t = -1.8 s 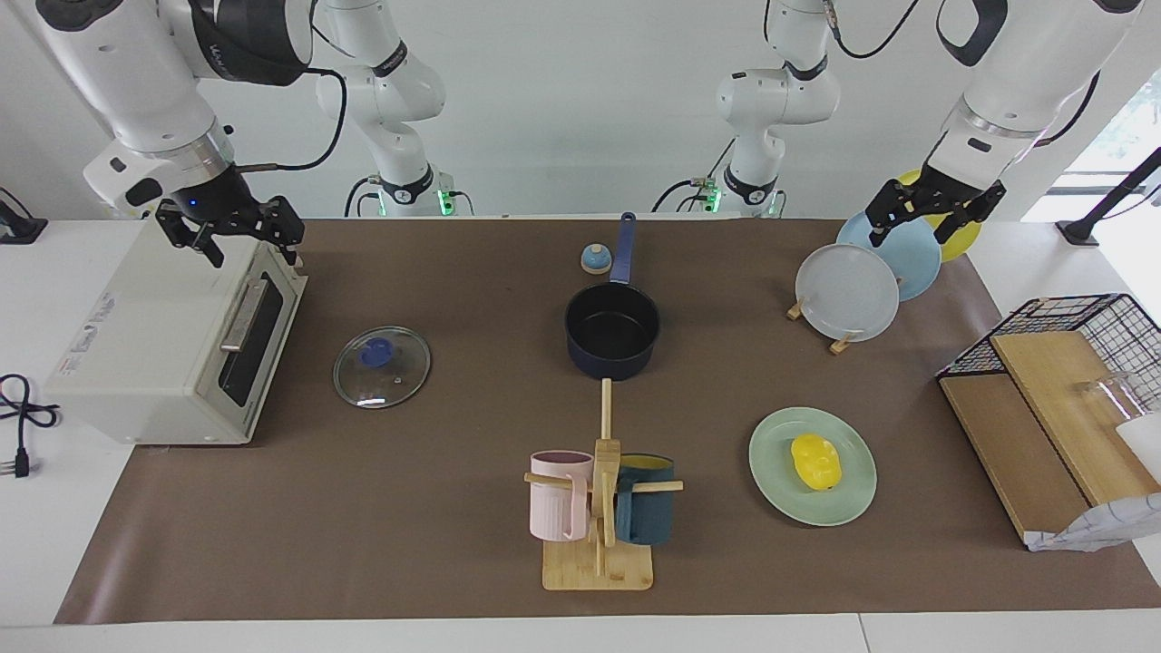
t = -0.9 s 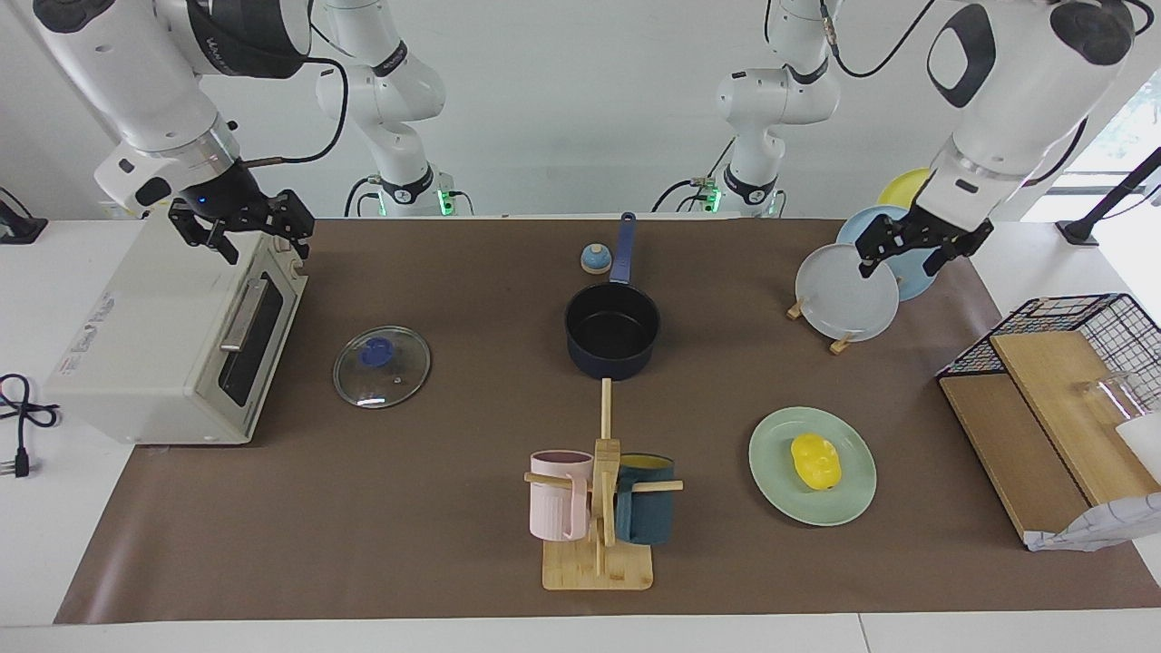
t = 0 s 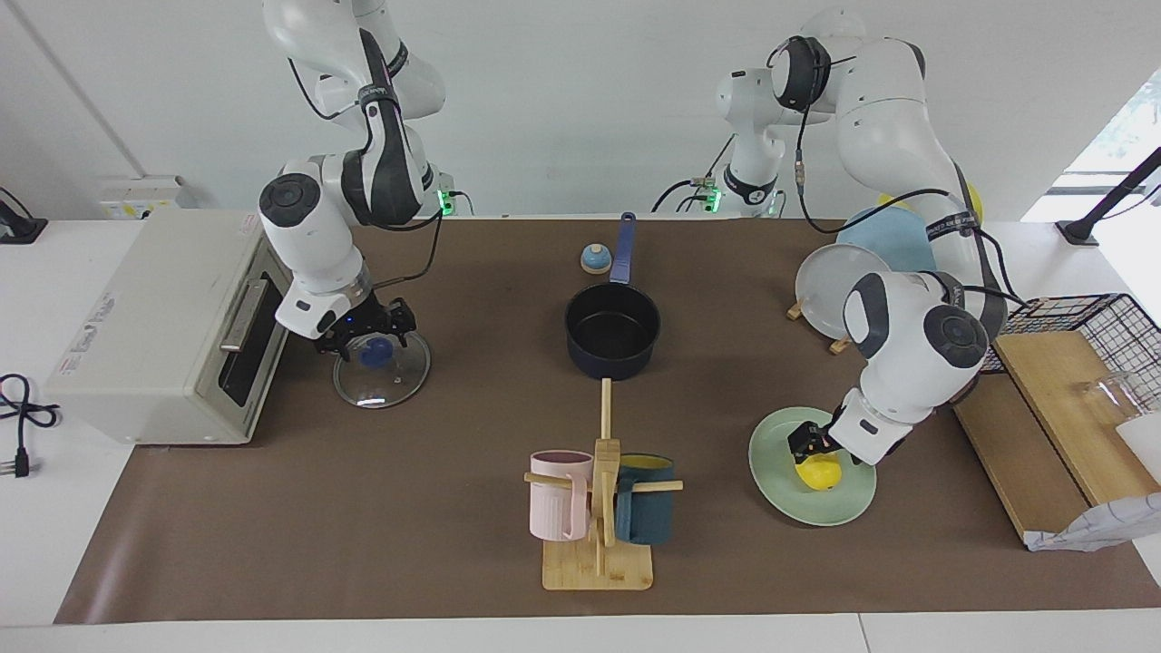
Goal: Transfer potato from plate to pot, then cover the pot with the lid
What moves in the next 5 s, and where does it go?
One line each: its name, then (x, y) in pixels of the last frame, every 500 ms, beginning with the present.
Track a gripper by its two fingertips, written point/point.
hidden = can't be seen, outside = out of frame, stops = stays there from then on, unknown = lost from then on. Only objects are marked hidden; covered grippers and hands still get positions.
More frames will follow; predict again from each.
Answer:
yellow potato: (818, 468) (818, 470) (820, 470) (796, 366) (658, 314) (623, 315) (612, 325) stops
glass lid with blue knob: (381, 366) (381, 366) (381, 366) (381, 366) (381, 366) (381, 366) (367, 337) (367, 318) (375, 314) (463, 307) (563, 305)
robot's left gripper: (800, 457)/(853, 457) (796, 460)/(846, 458) (802, 464)/(836, 461) (781, 370)/(817, 364) (626, 304)/(661, 301) (603, 319)/(635, 317) (592, 325)/(622, 323) (588, 327)/(619, 325) (604, 326)/(652, 320) (725, 286)/(782, 280) (868, 291)/(926, 289)
robot's right gripper: (349, 358)/(402, 345) (356, 355)/(406, 343) (345, 358)/(395, 345) (349, 357)/(397, 345) (354, 357)/(396, 346) (359, 357)/(392, 348) (354, 337)/(391, 325) (340, 304)/(380, 293) (351, 301)/(392, 292) (426, 295)/(465, 287) (564, 294)/(599, 287)

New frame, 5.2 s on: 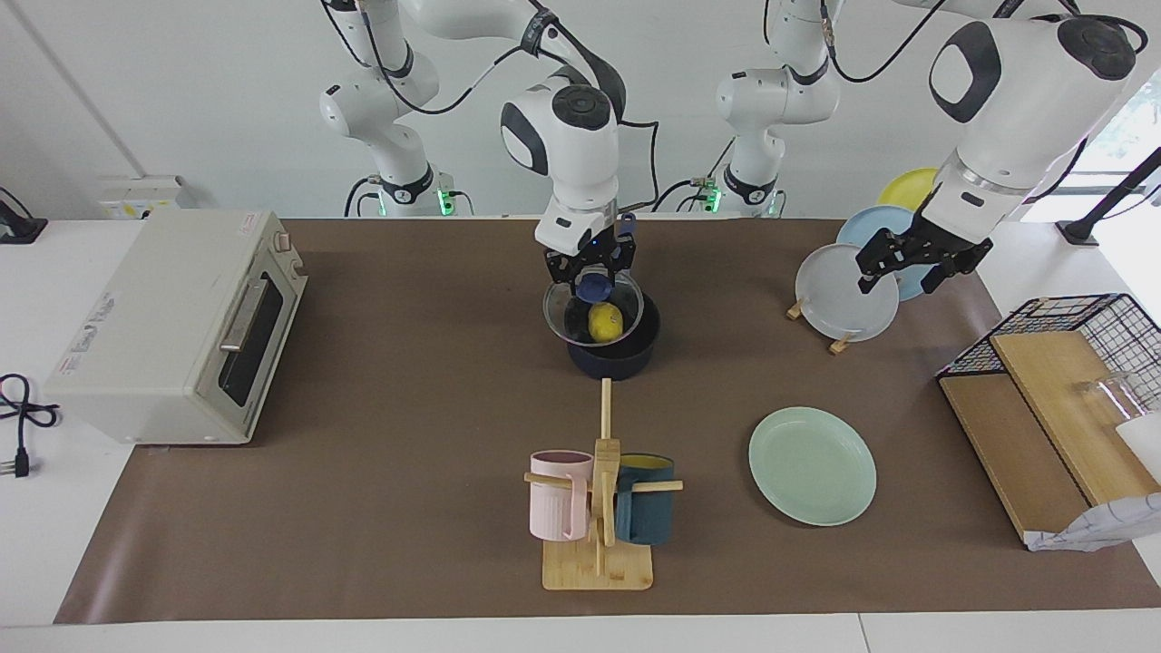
glass lid with blue knob: (593, 305) (611, 309) (612, 313) stops
robot's left gripper: (868, 289)/(926, 288) (872, 249)/(932, 248) (863, 248)/(923, 247) (862, 247)/(922, 246) (863, 248)/(925, 244) stops
robot's right gripper: (574, 293)/(608, 286) (595, 295)/(628, 288) (598, 303)/(631, 297) (597, 307)/(630, 300) (597, 307)/(630, 300) (593, 310)/(633, 301) (587, 312)/(635, 302) (541, 288)/(599, 284) (350, 241)/(417, 244) (281, 250)/(348, 250) (268, 247)/(334, 248)

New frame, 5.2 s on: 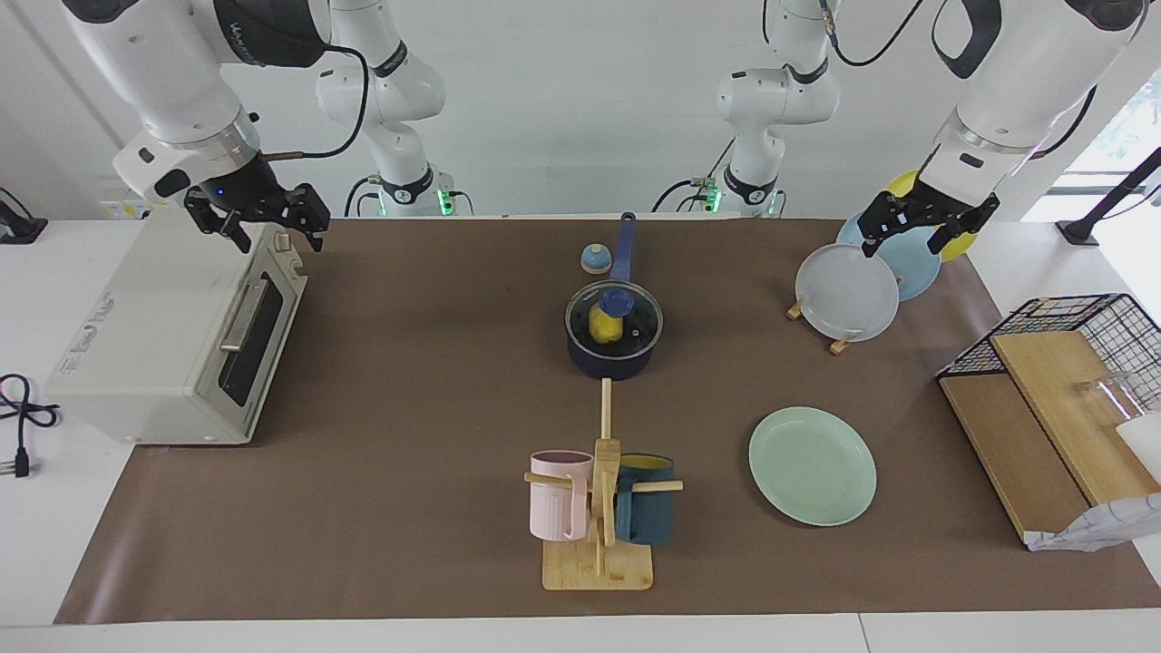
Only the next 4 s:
robot's right gripper: (250, 248)/(316, 247) (246, 255)/(313, 254) (241, 261)/(310, 259) (241, 260)/(309, 258) (233, 259)/(300, 258) stops

